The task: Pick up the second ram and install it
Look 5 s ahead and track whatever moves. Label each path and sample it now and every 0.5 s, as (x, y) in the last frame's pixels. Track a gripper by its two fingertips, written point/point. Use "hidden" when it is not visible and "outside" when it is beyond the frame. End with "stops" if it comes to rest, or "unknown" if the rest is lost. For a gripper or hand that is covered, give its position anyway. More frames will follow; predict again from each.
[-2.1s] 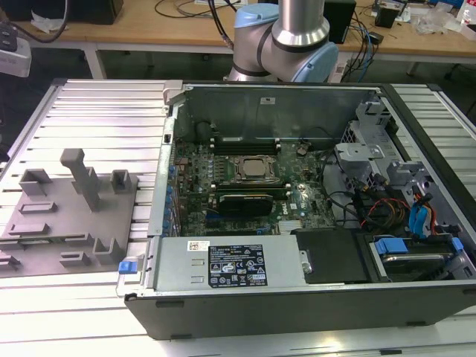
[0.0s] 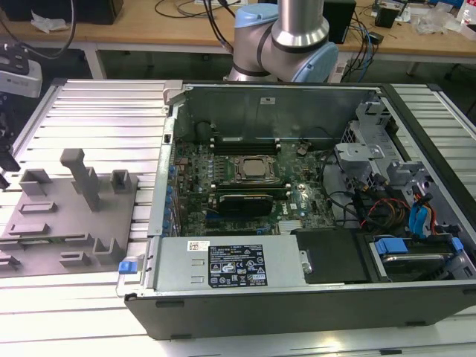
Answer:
black robot gripper: (4, 187)/(14, 170) (6, 190)/(16, 173) (9, 193)/(19, 176) (11, 196)/(21, 179) (14, 199)/(24, 182) (15, 201)/(26, 184) (17, 202)/(27, 186) (19, 205)/(29, 189) (21, 208)/(30, 191) (22, 210)/(32, 193) (24, 212)/(33, 195)

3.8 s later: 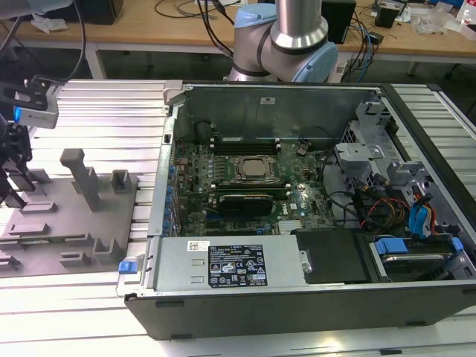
black robot gripper: (20, 207)/(30, 190) (22, 209)/(31, 192) (23, 211)/(33, 194) (25, 213)/(34, 196) (26, 215)/(36, 199) (27, 218)/(37, 202) (28, 222)/(37, 205) (28, 229)/(36, 213) (33, 235)/(41, 219) (37, 240)/(45, 224) (40, 242)/(47, 227)

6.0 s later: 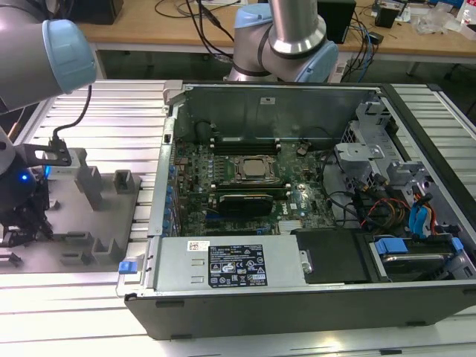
green RAM stick: (43, 237) (43, 237) (43, 237) (43, 237) (42, 237) (40, 235) (38, 233) (36, 231) (34, 228) (31, 225) (29, 222)
black robot gripper: (43, 239)/(45, 236) (43, 239)/(45, 236) (43, 239)/(45, 236) (43, 239)/(45, 236) (42, 237)/(43, 234) (40, 236)/(42, 233) (38, 234)/(40, 231) (36, 231)/(38, 228) (35, 229)/(36, 226) (33, 225)/(34, 222) (31, 222)/(32, 219)

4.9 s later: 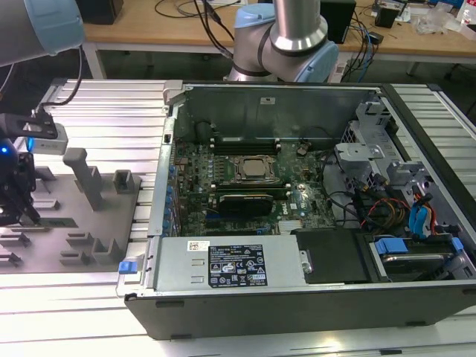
green RAM stick: (29, 222) (27, 220) (24, 217) (22, 214) (20, 211) (17, 208) (14, 205) (11, 201) (8, 197) (6, 193) (4, 188)
black robot gripper: (31, 222)/(33, 219) (29, 220)/(30, 217) (26, 217)/(28, 214) (24, 214)/(26, 211) (21, 211)/(23, 208) (18, 208)/(21, 205) (15, 205)/(18, 202) (12, 201)/(15, 197) (9, 197)/(11, 193) (6, 193)/(8, 189) (4, 188)/(5, 185)

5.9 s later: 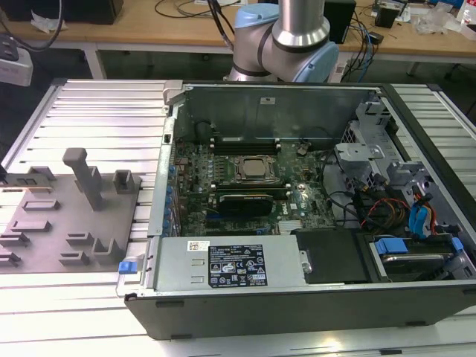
green RAM stick: (0, 181) (0, 177) (0, 174) (0, 171) (0, 167) (0, 161) (0, 155) (0, 146) (0, 141) stops

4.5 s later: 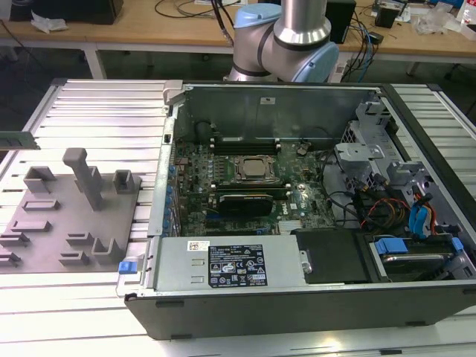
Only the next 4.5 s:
green RAM stick: (0, 141) (0, 139) (9, 138) (30, 139) (51, 139) (69, 139) (82, 139) (94, 139) (107, 139) (115, 139)
black robot gripper: outside outside (9, 139)/(9, 135) (31, 139)/(32, 135) (52, 140)/(54, 135) (71, 140)/(73, 135) (83, 140)/(85, 135) (96, 140)/(98, 135) (108, 140)/(110, 135) (116, 140)/(118, 135)

